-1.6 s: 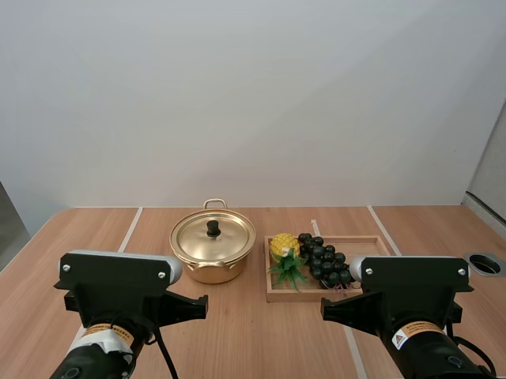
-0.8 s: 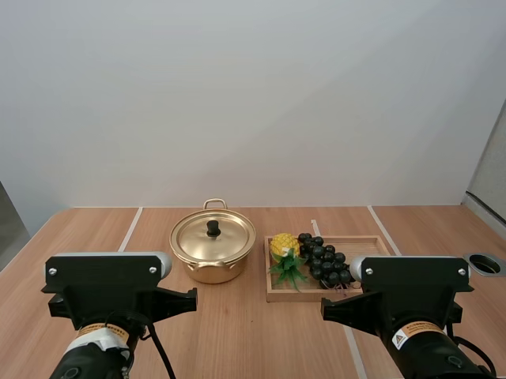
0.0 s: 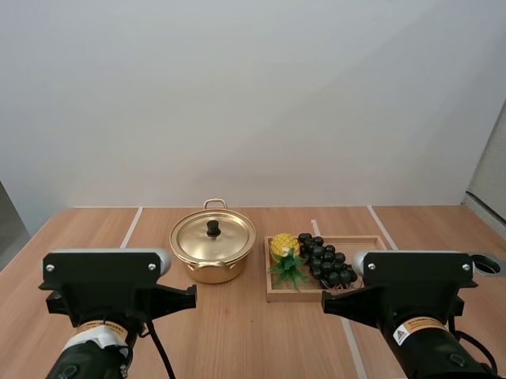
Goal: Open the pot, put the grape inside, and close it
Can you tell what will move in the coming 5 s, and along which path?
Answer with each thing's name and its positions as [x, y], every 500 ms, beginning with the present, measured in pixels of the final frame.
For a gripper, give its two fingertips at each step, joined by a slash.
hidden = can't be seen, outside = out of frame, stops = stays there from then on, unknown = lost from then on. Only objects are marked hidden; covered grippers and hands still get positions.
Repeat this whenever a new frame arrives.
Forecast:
robot's left gripper: [141, 263]/[141, 263] [57, 86]/[57, 86] outside outside [44, 2]/[123, 13] [80, 34]/[146, 56] [111, 66]/[126, 72] [112, 55]/[128, 60] [95, 53]/[125, 63] [76, 42]/[140, 64] [80, 49]/[142, 72]
robot's right gripper: [370, 274]/[370, 274] [432, 107]/[432, 107] [493, 14]/[493, 14] outside outside [372, 13]/[439, 6] [343, 69]/[400, 59] [339, 66]/[396, 56] [339, 66]/[396, 56] [341, 58]/[398, 48] [340, 56]/[397, 46]

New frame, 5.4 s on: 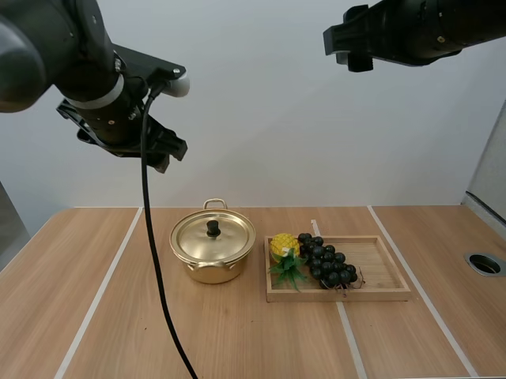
gold pot lid with black knob: [213, 235] [213, 235] [213, 235] [213, 235] [213, 235] [213, 235] [213, 235] [213, 235] [212, 235] [204, 208] [192, 162]
robot's left gripper: [120, 150]/[164, 167] [129, 167]/[170, 180] [155, 168]/[190, 183] [178, 195]/[206, 210] [200, 204]/[224, 222] [202, 209]/[225, 225] [204, 216]/[226, 231] [204, 219]/[226, 234] [207, 222]/[223, 232] [212, 222]/[221, 227] [198, 169]/[208, 177]
robot's right gripper: [338, 55]/[395, 46] [335, 58]/[392, 49] [335, 60]/[391, 52] [334, 61]/[390, 53] [333, 69]/[389, 61] [333, 70]/[388, 62] stops

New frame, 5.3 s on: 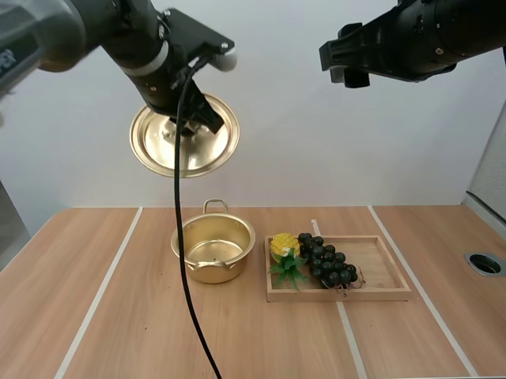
gold pot lid with black knob: [184, 135] [153, 0] hidden hidden hidden hidden hidden hidden hidden hidden hidden
bunch of dark grapes: [327, 261] [327, 261] [327, 261] [327, 261] [327, 261] [327, 261] [327, 261] [325, 261] [327, 260] [335, 235] [344, 185]
robot's left gripper: [185, 117]/[197, 126] outside outside outside outside stops
robot's right gripper: [332, 74]/[387, 66] [332, 75]/[387, 67] [326, 108]/[379, 99] [324, 191]/[365, 179] [325, 255]/[358, 238] [318, 260]/[348, 244] [316, 265]/[343, 249] [312, 281]/[338, 266] [316, 277]/[332, 269] [327, 242]/[336, 237] [337, 197]/[346, 191]

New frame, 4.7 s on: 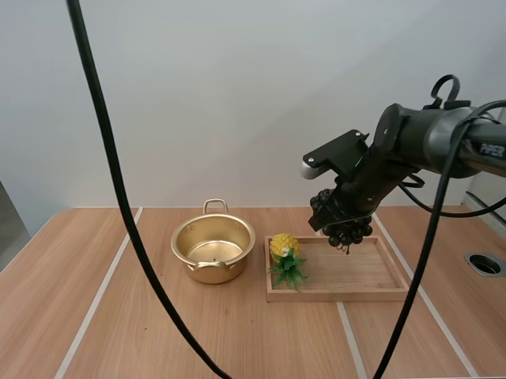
bunch of dark grapes: [340, 219] [347, 163] [309, 138] [276, 152] [243, 178] [221, 201] [213, 218] [214, 229] [214, 239] [213, 245] [210, 246]
robot's right gripper: [332, 222]/[340, 216] [336, 165]/[345, 159] [299, 132]/[308, 128] [258, 148]/[266, 144] [221, 182]/[229, 176] [206, 203]/[213, 197] [204, 217]/[210, 211] [207, 228]/[214, 222] [209, 239]/[215, 234] [210, 248]/[216, 242] [199, 257]/[222, 238]

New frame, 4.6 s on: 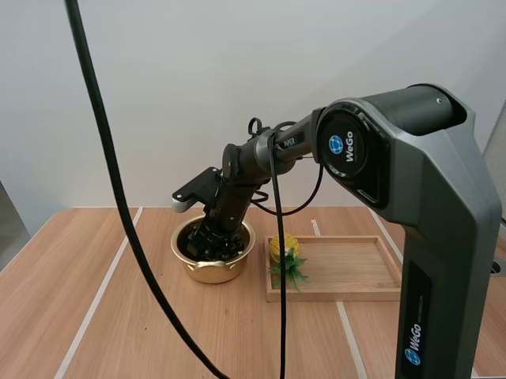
gold pot lid with black knob: hidden hidden hidden hidden hidden hidden hidden [159, 24] [191, 111] [203, 151] [213, 188]
robot's left gripper: outside outside outside outside outside outside outside outside [194, 95]/[206, 104] [210, 145]/[219, 153] [217, 173]/[224, 181]
robot's right gripper: [210, 248]/[216, 243] [198, 258]/[222, 238] [189, 205]/[217, 186] [215, 171]/[247, 146] [290, 128]/[331, 99] [341, 111]/[348, 107] [348, 115]/[348, 115] [349, 119]/[349, 119] [344, 124]/[344, 124] stops

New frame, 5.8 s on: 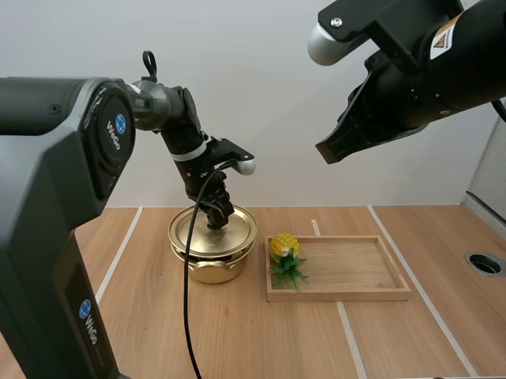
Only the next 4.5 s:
robot's left gripper: [218, 217]/[224, 224] [222, 223]/[228, 229] [220, 224]/[226, 231] [217, 226]/[223, 233] [211, 219]/[229, 236] [202, 140]/[225, 162] outside/[195, 24] outside outside outside
robot's right gripper: [344, 125]/[344, 125] [344, 125]/[344, 125] [344, 125]/[344, 125] [342, 126]/[342, 126] [340, 126]/[340, 126] [340, 126]/[340, 126] [340, 126]/[340, 126] [403, 15]/[403, 15] outside outside

